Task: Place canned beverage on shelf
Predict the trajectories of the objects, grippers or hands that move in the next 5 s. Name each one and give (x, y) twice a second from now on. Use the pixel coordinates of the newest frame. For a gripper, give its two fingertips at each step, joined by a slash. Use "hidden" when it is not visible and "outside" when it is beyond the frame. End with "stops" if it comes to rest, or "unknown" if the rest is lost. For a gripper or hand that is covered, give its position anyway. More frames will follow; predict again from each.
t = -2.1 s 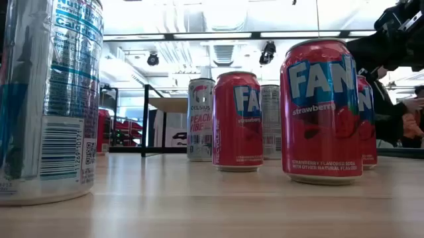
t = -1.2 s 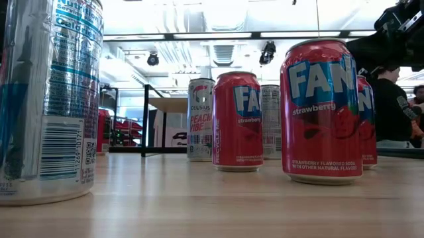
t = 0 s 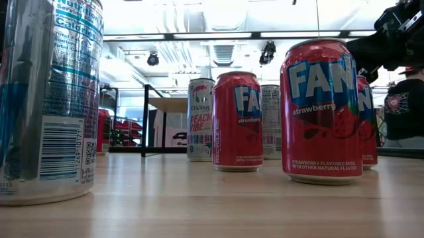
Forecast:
robot's left gripper: (95, 67)/(95, 67) (97, 17)/(97, 17) outside (136, 5)/(136, 5) (166, 16)/(166, 16) (179, 41)/(179, 41) (160, 46)/(160, 46) (130, 44)/(130, 44) (85, 12)/(85, 12) (63, 32)/(62, 30) (76, 46)/(67, 35)
robot's right gripper: (337, 61)/(337, 61) (336, 48)/(336, 48) (331, 37)/(331, 37) (334, 50)/(334, 50) (336, 49)/(336, 49) (336, 52)/(337, 52) (337, 53)/(337, 53) (337, 54)/(337, 54) (337, 58)/(337, 58) stops

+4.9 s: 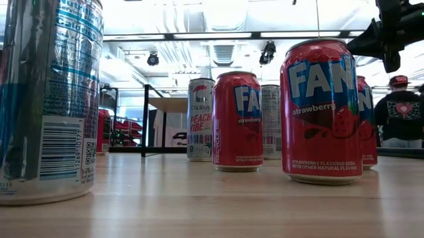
robot's left gripper: (74, 43)/(66, 33) (80, 55)/(69, 48) (83, 63)/(75, 60) (76, 67)/(72, 61) (76, 68)/(71, 62) (75, 68)/(70, 60) (70, 67)/(57, 52) (73, 69)/(59, 56) (74, 77)/(62, 68) (77, 93)/(66, 85) (82, 93)/(74, 88)
robot's right gripper: (337, 58)/(337, 58) (336, 55)/(336, 55) (320, 39)/(320, 39) stops

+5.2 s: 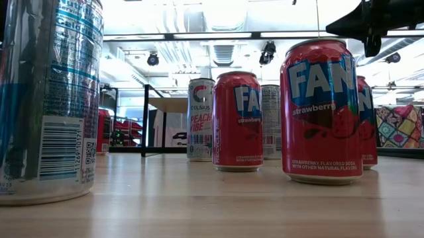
slim silver and blue can: hidden hidden (142, 16) (168, 35) (181, 61) (187, 69) (182, 71) (180, 68) (177, 70) (174, 72) (172, 73)
robot's left gripper: (81, 93)/(74, 88) (92, 67)/(88, 59) outside (166, 24)/(169, 19) (182, 51)/(186, 49) (187, 58)/(191, 55) (185, 60)/(188, 55) (181, 55)/(184, 50) (176, 59)/(179, 54) (174, 64)/(178, 59) (174, 64)/(178, 58)
robot's right gripper: (320, 38)/(320, 39) (320, 39)/(320, 39) (320, 39)/(320, 39) (318, 39)/(318, 39) (315, 45)/(315, 45) (315, 45)/(315, 45) (315, 45)/(315, 45) stops

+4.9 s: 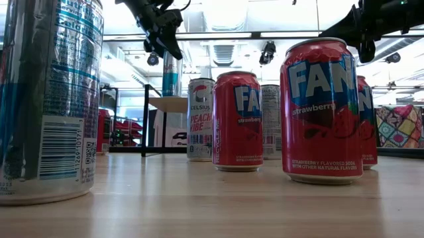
robot's left gripper: (174, 64)/(178, 59) (174, 64)/(178, 58) (173, 65)/(177, 59) (172, 65)/(177, 59) (171, 63)/(175, 57) (167, 52)/(171, 45) (161, 37)/(166, 28) (161, 19)/(165, 6) (151, 13)/outside (149, 17)/outside (143, 10)/outside
robot's right gripper: (314, 48)/(314, 48) (314, 48)/(314, 48) (314, 48)/(314, 48) (314, 48)/(314, 48) (314, 48)/(314, 48) (314, 48)/(314, 48) (314, 48)/(314, 48) (309, 41)/(309, 41) (294, 38)/(294, 38) (283, 39)/(283, 39) (288, 52)/(288, 52)

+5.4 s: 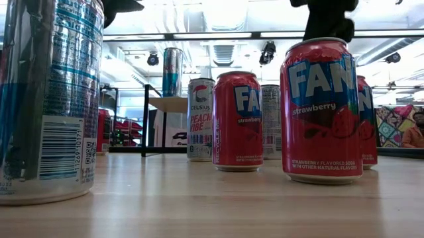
robot's left gripper: (142, 6)/outside outside outside outside outside outside outside outside (133, 6)/outside (136, 6)/outside (136, 9)/outside
robot's right gripper: (308, 48)/(308, 48) (333, 27)/(333, 27) (376, 4)/(376, 4) outside (417, 42)/(417, 42) (362, 57)/(362, 57) (345, 65)/(345, 65) (344, 52)/(344, 52) (319, 35)/(319, 35) (312, 27)/(312, 27) (342, 40)/(342, 40)

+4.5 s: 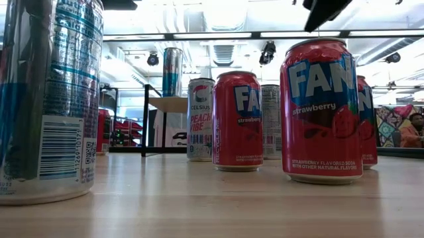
red Fanta strawberry can: (351, 122) (351, 122) (351, 122) (351, 122) (351, 122) (351, 122) (351, 122) (340, 95) (327, 61) (309, 33) (275, 36)
robot's right gripper: (312, 27)/(312, 27) (342, 40)/(342, 40) (344, 36)/(335, 45) (354, 47)/(338, 62) (351, 79)/(340, 85) (355, 96)/(343, 102) (346, 108)/(337, 113) (347, 108)/(339, 112) (335, 60)/(330, 73) (301, 8)/(301, 29) (266, 16)/(267, 32)

